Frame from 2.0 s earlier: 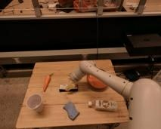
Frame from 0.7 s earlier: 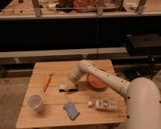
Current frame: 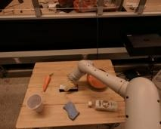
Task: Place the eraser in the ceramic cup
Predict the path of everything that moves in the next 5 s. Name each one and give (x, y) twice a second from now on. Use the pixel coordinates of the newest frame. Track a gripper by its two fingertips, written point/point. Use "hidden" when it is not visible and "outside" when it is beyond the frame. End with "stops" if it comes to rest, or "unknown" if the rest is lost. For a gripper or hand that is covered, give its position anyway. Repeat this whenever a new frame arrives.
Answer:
robot's right gripper: (64, 88)/(66, 75) (64, 88)/(66, 76) (66, 88)/(68, 76) (70, 89)/(71, 75) (71, 90)/(70, 76) (70, 87)/(70, 81) (70, 85)/(70, 83) stops

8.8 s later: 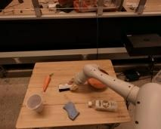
black and white eraser: (68, 87) (66, 87) (65, 87) (63, 87) (62, 86) (60, 86) (59, 86) (57, 86) (56, 86) (54, 86) (53, 86)
robot's right gripper: (70, 85)/(70, 84) (70, 85)/(70, 84) (70, 85)/(70, 84) (70, 84)/(70, 84) (70, 83)/(70, 82) (69, 82)/(69, 81) (66, 82)/(66, 81) (64, 82)/(64, 81) (60, 82)/(60, 81) (57, 81)/(57, 81) (54, 82)/(54, 81)

